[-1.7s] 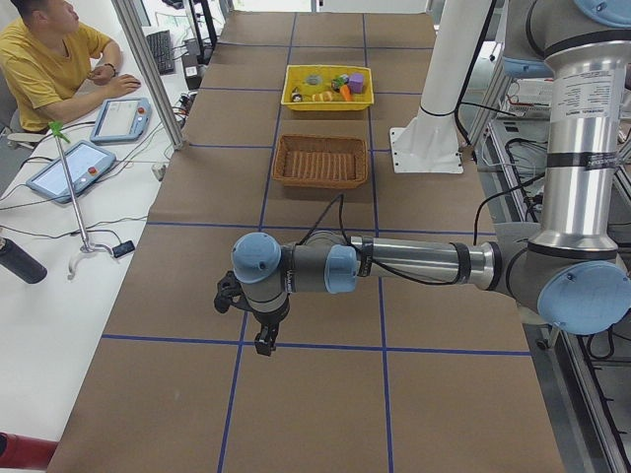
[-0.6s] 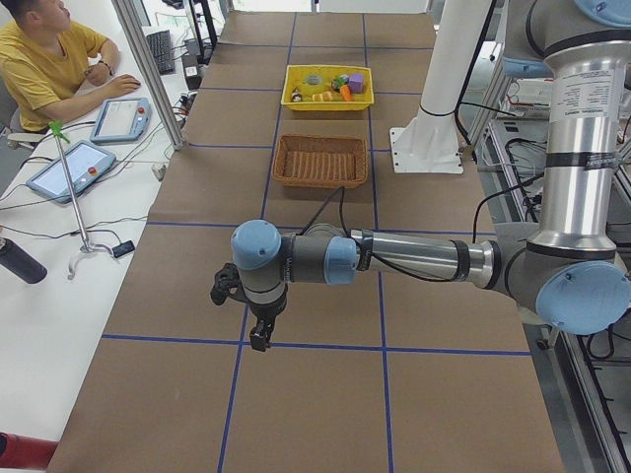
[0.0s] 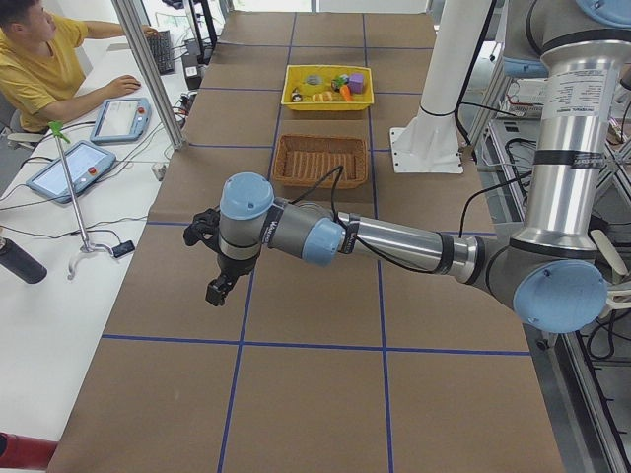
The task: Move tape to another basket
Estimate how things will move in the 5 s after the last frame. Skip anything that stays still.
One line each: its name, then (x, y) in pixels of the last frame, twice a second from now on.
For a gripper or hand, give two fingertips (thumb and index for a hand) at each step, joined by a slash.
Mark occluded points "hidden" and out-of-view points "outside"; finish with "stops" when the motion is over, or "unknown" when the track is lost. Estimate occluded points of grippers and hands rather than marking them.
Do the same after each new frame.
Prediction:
yellow tape roll: (314, 83) (314, 83) (314, 83) (314, 83) (314, 83) (308, 79) (296, 71) (284, 63) (278, 66) (282, 85) (292, 99)
hand on the left: (129, 78)/(140, 82) (129, 78)/(140, 82) (129, 78)/(140, 82) (124, 75)/(134, 79) (114, 70)/(122, 72) (109, 67)/(116, 68) stops
hand on the right: (150, 34)/(159, 33) (149, 35)/(158, 33) (149, 35)/(158, 34) (138, 43)/(146, 44) (114, 58)/(120, 65) (103, 66)/(107, 76) stops
robot's left gripper: (221, 302)/(245, 275) (217, 297)/(242, 270) (215, 295)/(241, 269) (215, 297)/(241, 271) (215, 297)/(241, 271) (215, 297)/(241, 271) (215, 297)/(241, 271) (208, 280)/(235, 256) (213, 224)/(237, 202) (244, 157)/(262, 135) (267, 126)/(282, 102)
robot's right gripper: (300, 1)/outside (295, 17)/(287, 10) (297, 47)/(287, 40) (308, 71)/(297, 64) (314, 83)/(303, 75) (312, 85)/(306, 81) (300, 75)/(298, 73) (278, 57)/(275, 55) (268, 61)/(266, 59) (274, 83)/(272, 81) (285, 97)/(283, 95)

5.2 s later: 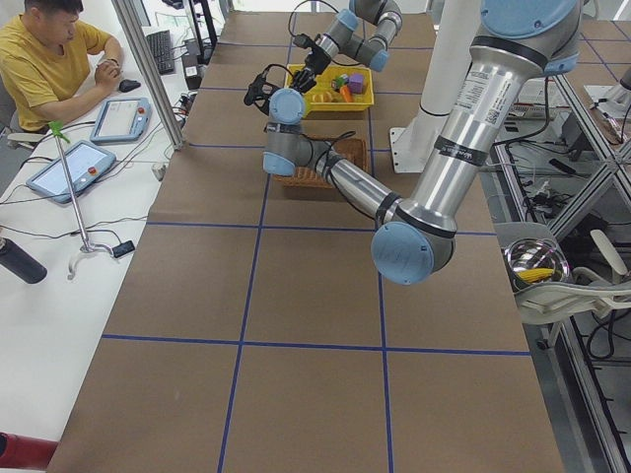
yellow tape roll: (297, 103) (298, 104) (300, 105) hidden hidden hidden hidden hidden hidden hidden (317, 151)
robot's left gripper: (271, 124)/(286, 100) (275, 123)/(289, 100) (277, 124)/(291, 100) (281, 124)/(295, 100) (287, 121)/(301, 98) (292, 118)/(303, 101) (293, 119)/(301, 105) (292, 128)/(298, 113) (297, 133)/(298, 118) (308, 147)/(309, 133) (316, 155)/(317, 141)
robot's right gripper: (289, 100)/(286, 98) (290, 105)/(288, 103) (290, 106)/(288, 104) (292, 107)/(289, 105) (294, 108)/(291, 106) (295, 106)/(292, 104) (304, 100)/(295, 93) (293, 85)/(283, 77) (274, 58)/(271, 51) (274, 29)/(271, 21) (291, 14)/(287, 6)

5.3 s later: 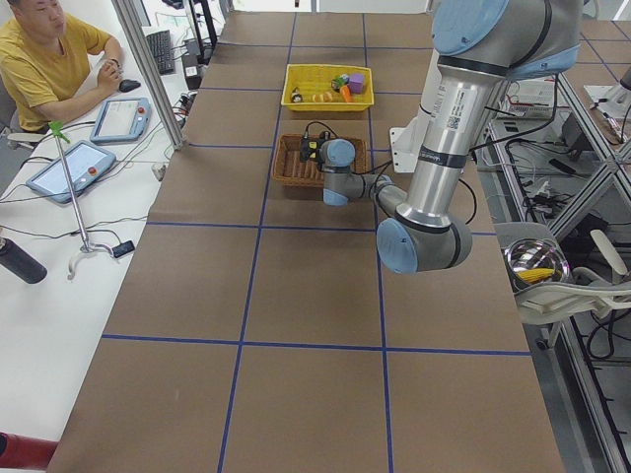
hand on the left: (107, 62)/(115, 62) (97, 54)/(105, 55) (74, 42)/(82, 41) (49, 30)/(58, 26) (31, 24)/(40, 21) (32, 30)/(40, 32) (46, 29)/(52, 28) (51, 26)/(56, 21) (50, 22)/(52, 11) (45, 24)/(47, 13) (43, 29)/(45, 20)
robot's left gripper: (318, 158)/(319, 145) (313, 162)/(317, 140) (290, 164)/(295, 140) (245, 186)/(255, 160) (211, 252)/(228, 225) (207, 311)/(229, 281) (237, 358)/(254, 323) (255, 374)/(262, 336) (264, 368)/(275, 332) (264, 363)/(278, 328) (258, 361)/(274, 327)
robot's right gripper: (295, 10)/(292, 2) (296, 9)/(292, 1) (297, 10)/(294, 2) (302, 12)/(300, 3) (307, 11)/(305, 3) (311, 10)/(310, 2) stops

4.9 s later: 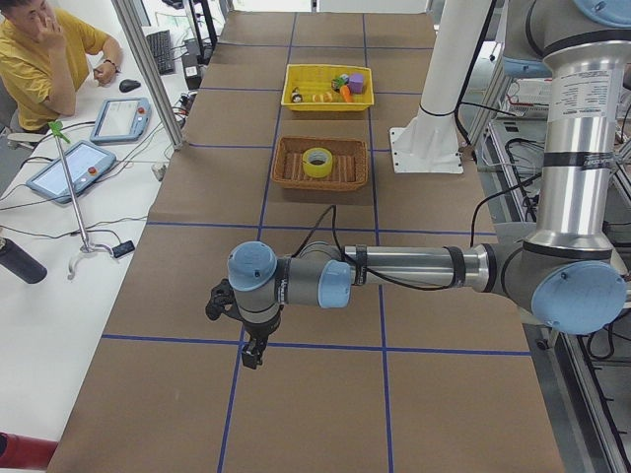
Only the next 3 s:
reacher tool with green handle: (76, 201) (76, 201) (76, 201) (76, 201) (75, 201) (72, 197) (61, 181)
hand on the left: (41, 26)/(42, 16) (53, 51)/(58, 45) (66, 75)/(74, 75) (67, 101)/(77, 104) (56, 119)/(66, 124) (47, 116)/(57, 121) (35, 101)/(45, 104)

